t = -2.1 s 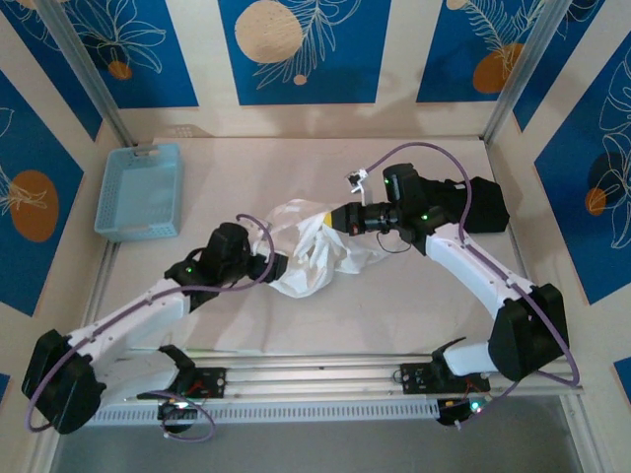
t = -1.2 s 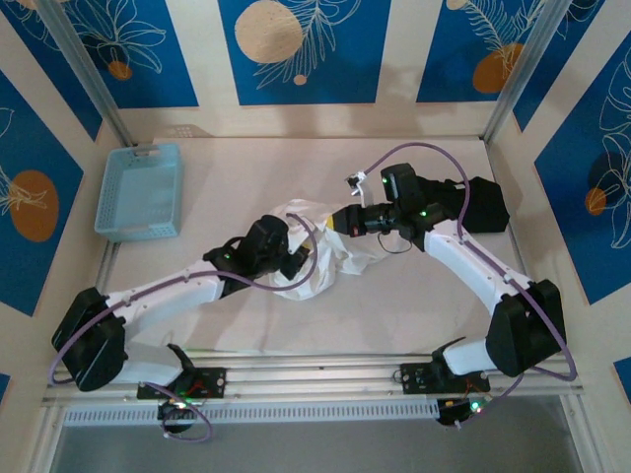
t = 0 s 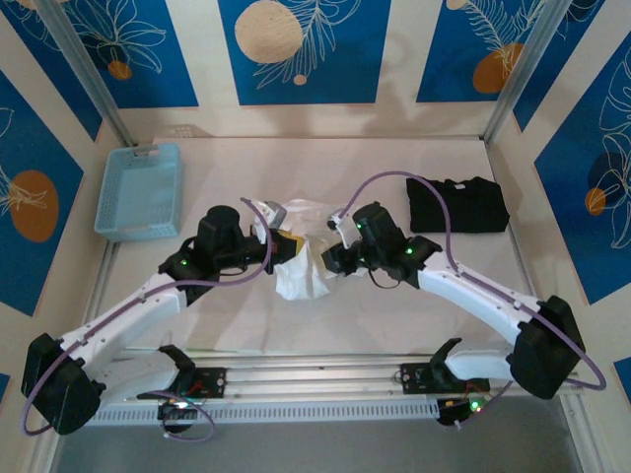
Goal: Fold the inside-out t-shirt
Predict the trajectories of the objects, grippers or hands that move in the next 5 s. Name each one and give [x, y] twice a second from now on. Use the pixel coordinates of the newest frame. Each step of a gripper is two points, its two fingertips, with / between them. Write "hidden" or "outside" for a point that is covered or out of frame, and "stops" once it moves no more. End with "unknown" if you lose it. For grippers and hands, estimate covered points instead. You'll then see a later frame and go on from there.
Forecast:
robot's left gripper: [301, 241]/[301, 241] [280, 231]/[280, 231] [245, 240]/[262, 243] [286, 253]/[304, 261] [315, 250]/[315, 250] [311, 239]/[311, 239] [298, 240]/[298, 240] stops
robot's right gripper: [324, 256]/[330, 252] [342, 240]/[342, 240] [335, 240]/[335, 240] [333, 239]/[333, 239] [334, 238]/[334, 238] [341, 228]/[341, 228] [342, 225]/[344, 224] [321, 268]/[327, 257] [311, 264]/[317, 255] [318, 252]/[325, 244] [316, 256]/[322, 246]

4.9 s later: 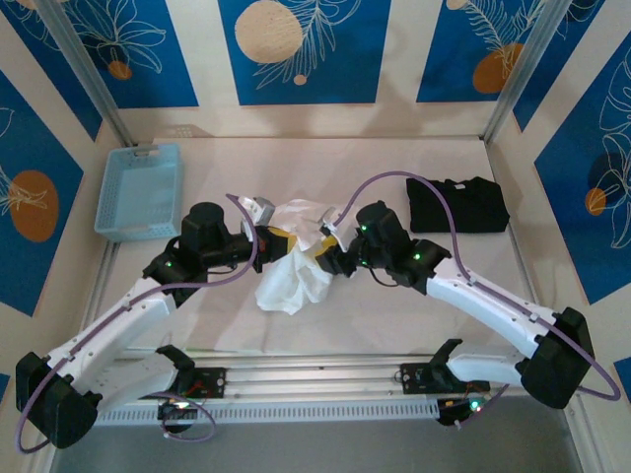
robot's left gripper: [294, 238]/[294, 238] [294, 238]/[294, 238] [282, 227]/[282, 227] [286, 226]/[286, 226] [289, 229]/[289, 229] [265, 229]/[271, 230] [247, 250]/[265, 253] [267, 258]/[281, 266] [276, 247]/[285, 263] [286, 254]/[289, 266] [287, 250]/[288, 254]
robot's right gripper: [316, 255]/[323, 245] [320, 254]/[320, 252] [330, 261]/[330, 261] [318, 286]/[322, 277] [299, 267]/[307, 253] [294, 243]/[294, 243] [291, 239]/[291, 239] [296, 237]/[296, 237] [301, 231]/[301, 231] stops

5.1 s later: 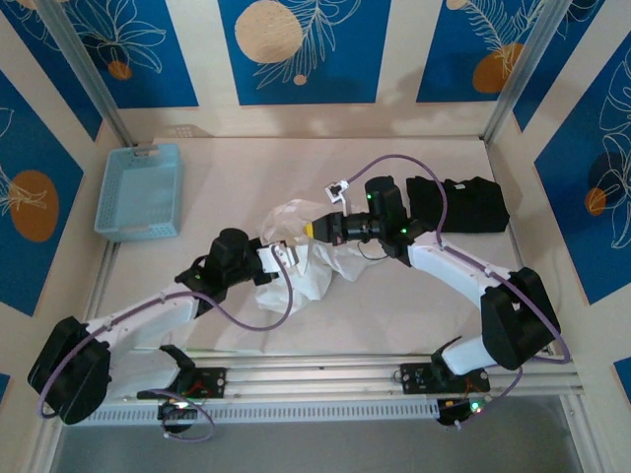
white t-shirt: [309, 252] [309, 252] [309, 252] [309, 252] [310, 252] [310, 252] [310, 252] [311, 253] [316, 257] [320, 262] [319, 268]
robot's left gripper: [287, 250]/[288, 252] [285, 250]/[289, 260] [290, 256]/[290, 256] [287, 254]/[287, 254] [286, 259]/[286, 259] [288, 258]/[288, 258] [286, 260]/[286, 260] [285, 259]/[285, 259] [289, 268]/[289, 268] [346, 319]/[346, 319] [282, 255]/[300, 268]
robot's right gripper: [305, 229]/[305, 229] [306, 229]/[306, 229] [306, 229]/[306, 229] [313, 226]/[313, 226] [324, 223]/[324, 223] [329, 226]/[329, 226] [331, 226]/[331, 226] [332, 226]/[332, 226] [343, 238]/[343, 238] [380, 271]/[387, 270] [328, 249]/[348, 242]

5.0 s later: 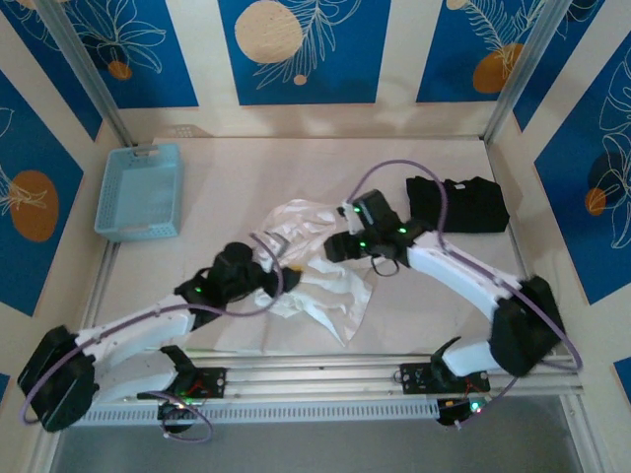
white t-shirt: [319, 268] [320, 270] [323, 272] [326, 274] [328, 276] [324, 231] [321, 270] [320, 271] [320, 268] [320, 237] [317, 201]
robot's left gripper: [285, 256]/[302, 269] [260, 293]/[274, 291] [289, 295]/[294, 297] [294, 295]/[294, 295] [289, 293]/[289, 293] [277, 271]/[278, 271] [276, 283]/[292, 294] [294, 234]/[312, 235] [319, 221]/[320, 221] [285, 142]/[285, 142] [245, 92]/[245, 92]
robot's right gripper: [329, 249]/[350, 243] [303, 250]/[315, 245] [352, 260]/[352, 260] [317, 230]/[336, 222] [303, 231]/[303, 231] [339, 157]/[339, 157] [350, 235]/[350, 235] [355, 253]/[355, 253] [356, 250]/[356, 250] [363, 197]/[363, 197] [366, 167]/[366, 167]

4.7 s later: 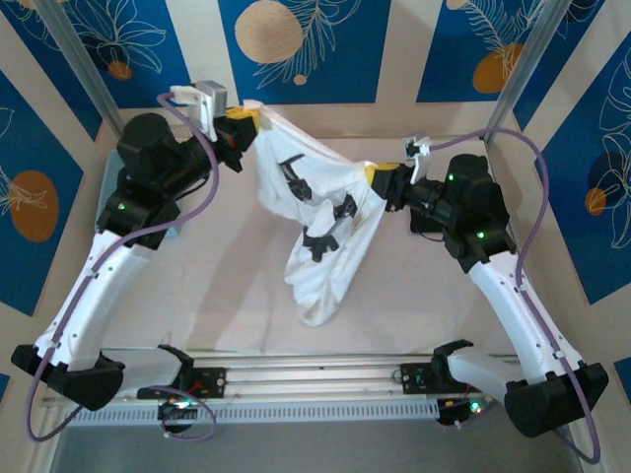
white t-shirt: [319, 203] [315, 199] [327, 201] [297, 257] [299, 258] [301, 259] [302, 260] [302, 261] [295, 258] [285, 251] [274, 243]
robot's left gripper: [256, 112]/[256, 112] [245, 94]/[245, 94] [223, 111]/[223, 111] [201, 201]/[201, 201] [192, 202]/[192, 202] [188, 229]/[211, 229] [286, 231]/[305, 246] [314, 227]/[314, 227] [303, 228]/[303, 228] [289, 207]/[290, 207] [270, 184]/[270, 184]
robot's right gripper: [369, 169]/[369, 169] [371, 159]/[371, 159] [356, 153]/[356, 153] [307, 238]/[317, 232] [332, 270]/[343, 262] [331, 231]/[331, 231] [329, 219]/[329, 219] [355, 205]/[365, 204] [327, 276]/[341, 268] [331, 262]/[331, 262] [347, 273]/[350, 270]

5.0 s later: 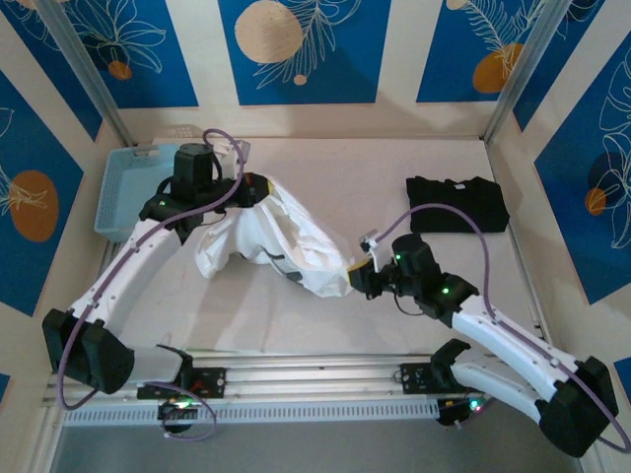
white t-shirt: [274, 243] [273, 244] [274, 250] [278, 258] [281, 264] [284, 264] [289, 262] stops
robot's left gripper: [270, 184]/[270, 184] [276, 194]/[276, 194] [276, 200]/[276, 200] [258, 211]/[273, 212] [267, 256]/[284, 263] [291, 256]/[291, 256] [281, 248]/[281, 248] [285, 251]/[285, 251] [286, 250]/[286, 250] [284, 247]/[284, 247] [273, 232]/[274, 233]
robot's right gripper: [347, 272]/[350, 269] [298, 256]/[317, 239] [297, 238]/[297, 238] [304, 249]/[304, 249] [304, 247]/[304, 247] [306, 245]/[306, 245] [328, 239]/[328, 239] [328, 235]/[338, 229] [315, 262]/[321, 250] [307, 264]/[307, 264] [314, 248]/[314, 248]

